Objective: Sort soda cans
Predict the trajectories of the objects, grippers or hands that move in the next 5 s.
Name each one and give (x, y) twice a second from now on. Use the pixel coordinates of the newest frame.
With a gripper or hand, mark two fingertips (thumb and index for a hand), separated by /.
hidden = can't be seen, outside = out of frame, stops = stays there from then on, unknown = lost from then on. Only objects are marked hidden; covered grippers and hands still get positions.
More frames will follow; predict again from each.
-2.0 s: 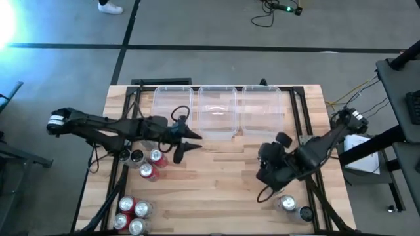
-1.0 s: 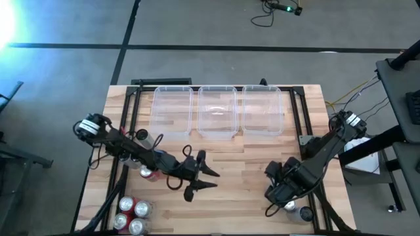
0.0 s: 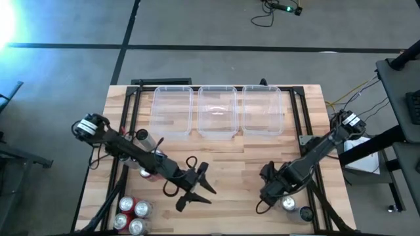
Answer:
silver soda can: hidden (251, 156) (256, 120) (256, 101) (253, 106) stops
robot's left gripper: (213, 194)/(209, 201) (203, 187)/(198, 195) (204, 185)/(200, 192) (203, 175)/(201, 183) (204, 172)/(202, 180) (203, 172)/(201, 180) (203, 173)/(202, 181) (211, 175)/(211, 182) (215, 188)/(215, 195) (212, 194)/(211, 202) (211, 194)/(210, 202)
robot's right gripper: (268, 192)/(275, 182) (252, 149)/(257, 136) (262, 108)/(267, 97) (257, 111)/(261, 101) (252, 112)/(256, 102) (254, 110)/(260, 97) (257, 152)/(260, 135) (272, 195)/(276, 178) (280, 206)/(290, 192) (281, 212)/(290, 198) (282, 215)/(289, 202)

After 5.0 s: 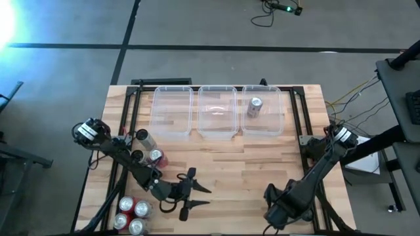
silver soda can: hidden hidden (255, 177) (252, 138) (253, 111) (259, 109) (265, 107) stops
robot's left gripper: (211, 194)/(210, 202) (211, 194)/(210, 202) (208, 193)/(206, 201) (209, 185)/(209, 193) (209, 184)/(209, 193) (205, 183)/(205, 191) (203, 186)/(203, 194) (198, 180)/(198, 188) stops
robot's right gripper: (282, 215)/(289, 202) (285, 217)/(290, 203) (269, 195)/(271, 180) (257, 130)/(261, 116) (265, 118)/(268, 106) (269, 115)/(269, 103) (266, 112)/(267, 99) (267, 107)/(270, 92) (265, 107)/(271, 93) (267, 108)/(272, 94) (266, 110)/(271, 97)

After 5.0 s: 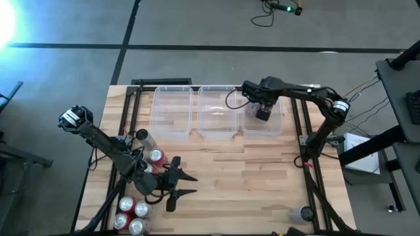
silver soda can: (253, 106) (253, 106) (252, 106) hidden hidden hidden hidden hidden hidden (250, 116) (250, 116)
silver soda can: (264, 108) hidden hidden hidden hidden (261, 127) stops
clear plastic bin: (262, 111) (262, 111) (262, 111) (262, 115) (261, 120) stops
hand on the left: outside outside outside outside outside outside outside (102, 9)/(99, 11) (126, 18)/(124, 22) (149, 25)/(146, 30) (171, 34)/(167, 38)
robot's right gripper: (266, 110)/(271, 97) (266, 110)/(268, 103) (263, 115)/(265, 109) (261, 123)/(264, 115) (260, 130)/(264, 118) (253, 138)/(258, 125) (252, 140)/(256, 132) (257, 136)/(259, 134) (257, 137)/(258, 137) (257, 133)/(259, 133) (260, 130)/(262, 130)

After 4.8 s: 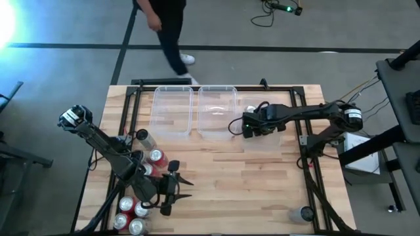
hand on the left: (161, 27)/(157, 31) (186, 45)/(182, 49) (211, 50)/(208, 54) (230, 44)/(226, 48) (261, 44)/(257, 48) (302, 56)/(296, 60) (350, 39)/(343, 42) (380, 21)/(372, 25) (390, 29)/(382, 33) outside outside
robot's left gripper: (194, 186)/(192, 194) (185, 174)/(184, 182) (159, 161)/(161, 171) (152, 158)/(155, 168) (160, 175)/(161, 188) (151, 196)/(151, 209) (136, 193)/(144, 206) (137, 201)/(145, 214) (140, 201)/(146, 215) stops
robot's right gripper: (259, 131)/(261, 130) (256, 122)/(258, 121) (251, 162)/(252, 161) (258, 151)/(258, 150) (264, 141)/(264, 141) (253, 146)/(253, 145) (228, 176)/(230, 164) (222, 200)/(223, 181) stops

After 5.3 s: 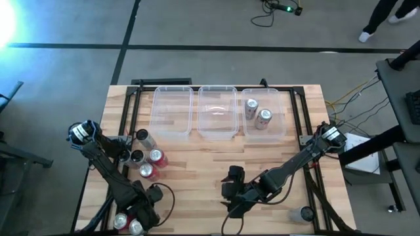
silver soda can: hidden (170, 203) hidden hidden (216, 174) (216, 174) (216, 174) (216, 174) hidden (238, 146) (256, 117)
robot's left gripper: (143, 202)/(148, 215) (171, 193)/(174, 206) (205, 165)/(207, 177) (210, 165)/(213, 181) (193, 165)/(196, 182) (195, 159)/(200, 173) (206, 160)/(211, 174) (205, 160)/(210, 173) (190, 152)/(197, 164) (192, 157)/(198, 170) (196, 172)/(199, 187)
robot's right gripper: (221, 201)/(222, 182) (231, 191)/(232, 172) (244, 189)/(247, 170) (244, 199)/(246, 180) (227, 190)/(229, 171) (218, 180)/(216, 162) (220, 180)/(217, 162) (222, 180)/(219, 164) (223, 180)/(221, 167) (239, 148)/(241, 133) (258, 122)/(262, 109)

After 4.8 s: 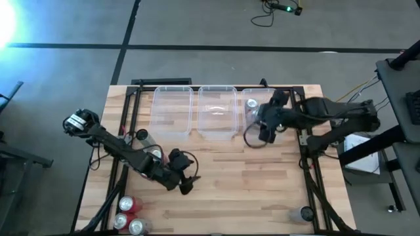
silver soda can: (256, 115) (257, 119) (257, 123) (254, 125) (253, 125) (251, 126) (250, 130) stops
robot's left gripper: (195, 164)/(200, 178) (195, 175)/(197, 189) (195, 175)/(197, 189) (195, 176)/(197, 191) (186, 173)/(188, 187) (158, 190)/(160, 202) (149, 199)/(148, 216) (144, 212)/(142, 231) (145, 215)/outside (142, 216)/outside (140, 215)/(135, 235)
robot's right gripper: (256, 122)/(261, 108) (255, 124)/(258, 112) (253, 126)/(255, 114) (251, 129)/(252, 118) (251, 128)/(253, 115) (238, 126)/(242, 110) (234, 131)/(240, 115) (234, 134)/(241, 119) stops

